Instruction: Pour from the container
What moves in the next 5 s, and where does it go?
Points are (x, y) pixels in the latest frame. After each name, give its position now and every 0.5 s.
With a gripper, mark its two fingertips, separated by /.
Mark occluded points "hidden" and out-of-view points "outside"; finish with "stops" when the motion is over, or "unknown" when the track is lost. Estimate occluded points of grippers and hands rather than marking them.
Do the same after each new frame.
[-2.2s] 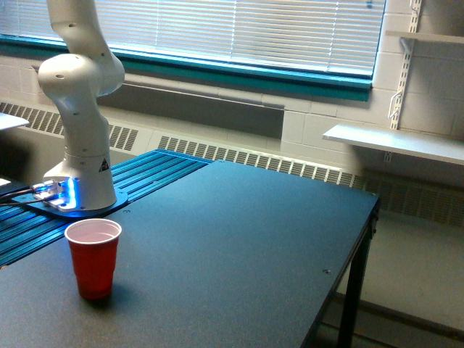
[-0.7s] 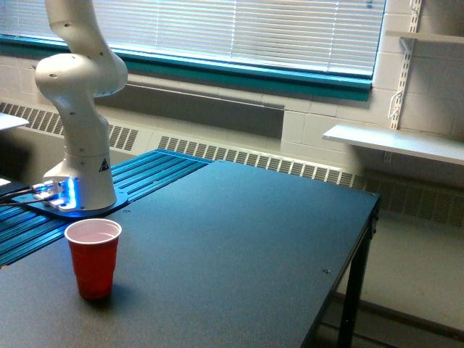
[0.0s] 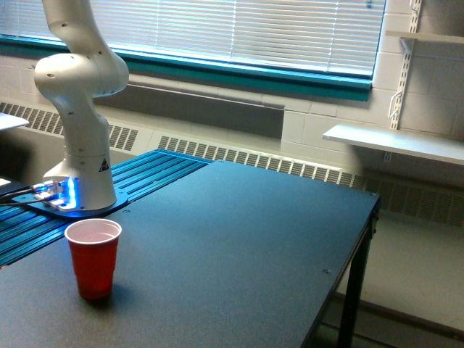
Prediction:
clear plastic cup: hidden hidden (283, 1) (247, 7) (208, 17) (183, 45) (167, 55) (150, 71) (130, 87) (111, 102) (102, 120)
brown almonds: hidden hidden (277, 4) (239, 14) (199, 27) (173, 59) (161, 70) (145, 85) (126, 99) (110, 112) (102, 126)
white robot gripper: outside outside outside outside (172, 16)/(206, 28) (154, 44)/(189, 56) (138, 57)/(173, 69) (123, 71)/(159, 84) (106, 83)/(143, 97) (91, 94)/(127, 109) (84, 108)/(120, 124)

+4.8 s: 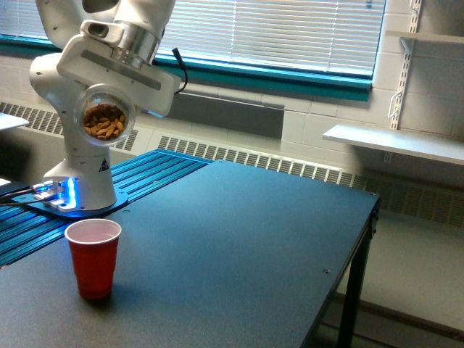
clear plastic cup: (104, 114) (100, 128) (97, 143) (95, 155) (94, 163) (93, 171) (90, 179) (90, 185) (93, 189) stops
brown almonds: (104, 122) (101, 133) (98, 146) (96, 157) (95, 165) (94, 173) (91, 180) (92, 187) (94, 192) stops
white robot gripper: (86, 104)/(122, 119) (82, 116)/(119, 132) (81, 129)/(117, 146) (79, 140)/(115, 157) (78, 147)/(114, 165) (77, 154)/(112, 172) (75, 160)/(109, 180) (74, 165)/(109, 185) (77, 169)/(111, 189) stops

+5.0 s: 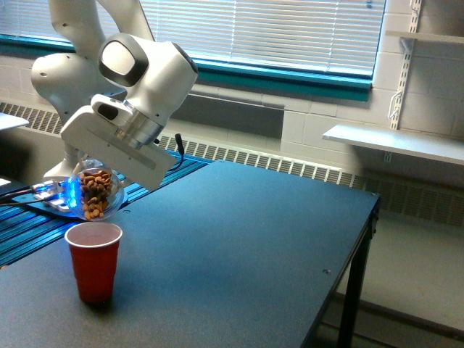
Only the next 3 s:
clear plastic cup: (94, 191) (96, 193) (98, 194) (101, 195) stops
brown almonds: (95, 194) (96, 197) (99, 203) (101, 209) (103, 215) (102, 221) (100, 228)

